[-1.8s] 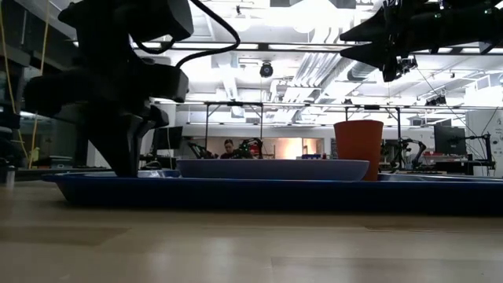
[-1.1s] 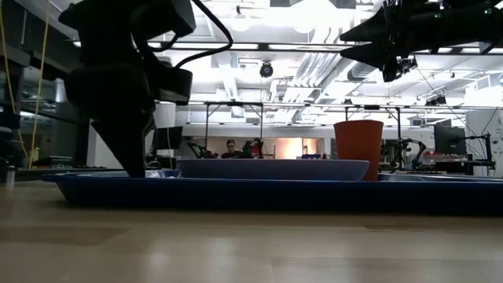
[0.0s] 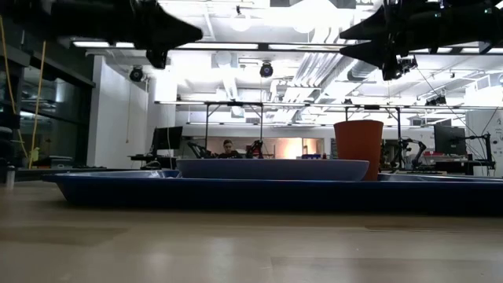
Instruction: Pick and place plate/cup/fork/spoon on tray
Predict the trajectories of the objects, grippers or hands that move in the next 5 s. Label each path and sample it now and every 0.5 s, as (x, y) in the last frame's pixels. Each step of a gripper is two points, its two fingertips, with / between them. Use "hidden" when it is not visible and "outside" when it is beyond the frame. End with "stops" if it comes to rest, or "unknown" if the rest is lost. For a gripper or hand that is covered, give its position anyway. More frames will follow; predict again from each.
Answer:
metal spoon with blue handle: hidden hidden hidden hidden hidden hidden hidden hidden (391, 166) (394, 120) (340, 78)
robot's left gripper: (203, 34)/(203, 34) (190, 59)/(190, 59) (190, 55)/(190, 55) (190, 51)/(190, 51) (190, 50)/(190, 50) (190, 50)/(190, 50) (190, 50)/(190, 50) (190, 50)/(190, 50) (190, 49)/(190, 49) (190, 50)/(190, 50) (191, 53)/(191, 52)
robot's right gripper: (340, 37)/(340, 51) (340, 29)/(340, 42) (340, 38)/(343, 50) (393, 132)/(407, 135) (390, 156)/(405, 162) (391, 169)/(405, 175) (389, 177)/(403, 181) (404, 181)/(405, 181) (395, 161)/(395, 161) (401, 116)/(401, 116) (348, 67)/(348, 67)

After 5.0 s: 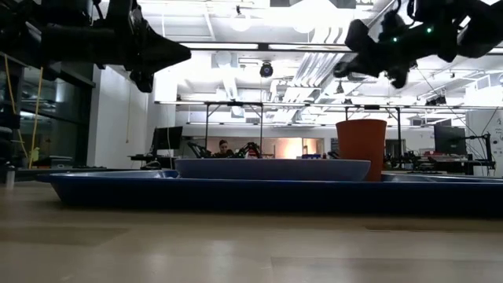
metal spoon with blue handle: (340, 78) (289, 47) (256, 32) (241, 31) (240, 36) (237, 44) (211, 43) (176, 91) (130, 109) (93, 131) (130, 143)
robot's left gripper: (191, 53)/(191, 52) (200, 58)/(199, 40) (244, 51)/(245, 26) (249, 53)/(251, 28) (251, 46)/(251, 36) (250, 53)/(250, 53) (218, 51)/(218, 51) (170, 114)/(170, 114) (127, 126)/(127, 126) (92, 150)/(93, 150) (138, 147)/(138, 147)
robot's right gripper: (348, 67)/(348, 67) (287, 35)/(287, 35) (253, 16)/(253, 16) (248, 17)/(248, 17) (247, 20)/(247, 20) (249, 21)/(250, 22) (271, 31)/(283, 38) (286, 53)/(299, 58) (287, 56)/(300, 62) stops

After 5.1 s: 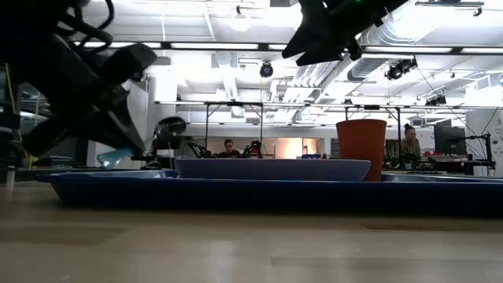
metal spoon with blue handle: (141, 145) (133, 164) (138, 169) (143, 174) stops
robot's left gripper: (143, 152)/(143, 152) (138, 174)/(138, 174) (140, 178)/(142, 177) (143, 179)/(148, 177) (154, 120)/(158, 119) (181, 5)/(180, 3) (166, 7)/(166, 7) (160, 9)/(160, 9) (154, 12)/(154, 12) (128, 31)/(128, 31) (119, 27)/(119, 27)
robot's right gripper: (285, 55)/(298, 63) (285, 55)/(298, 63) (285, 55)/(298, 63) (284, 55)/(297, 63) (284, 54)/(296, 61) (299, 31)/(308, 39) (348, 22)/(351, 28) (376, 37)/(376, 38) (397, 15)/(397, 15) (401, 25)/(401, 25) (404, 34)/(404, 34)

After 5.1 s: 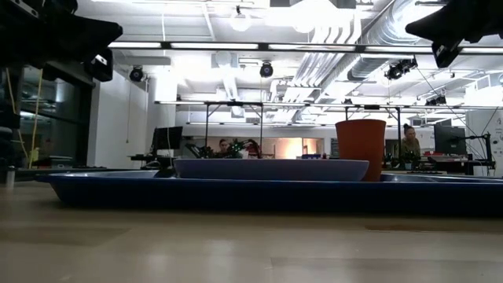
robot's left gripper: (119, 28)/(119, 28) (119, 29)/(119, 29) (119, 29)/(119, 29) (119, 29)/(119, 29) (119, 29)/(119, 29) (119, 29)/(119, 29) (119, 29)/(119, 29) (108, 4)/(108, 4) stops
robot's right gripper: (405, 31)/(405, 31) (408, 18)/(408, 18) (403, 35)/(403, 35) (401, 52)/(401, 52) (406, 63)/(406, 63) stops

